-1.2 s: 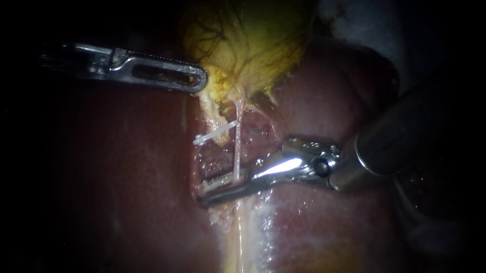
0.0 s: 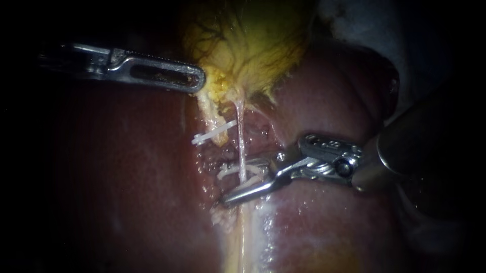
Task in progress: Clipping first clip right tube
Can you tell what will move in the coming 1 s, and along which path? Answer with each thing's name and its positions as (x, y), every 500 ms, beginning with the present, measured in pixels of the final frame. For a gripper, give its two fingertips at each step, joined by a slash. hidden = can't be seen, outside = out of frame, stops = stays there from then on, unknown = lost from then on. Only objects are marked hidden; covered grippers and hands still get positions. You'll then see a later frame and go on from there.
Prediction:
white surgical clip: (241, 180) (234, 198) (227, 206)
thin pink tube: (242, 149) (239, 155) (234, 157)
right gripper: (222, 202)/(220, 169) (226, 226)/(209, 190) (217, 232)/(201, 202)

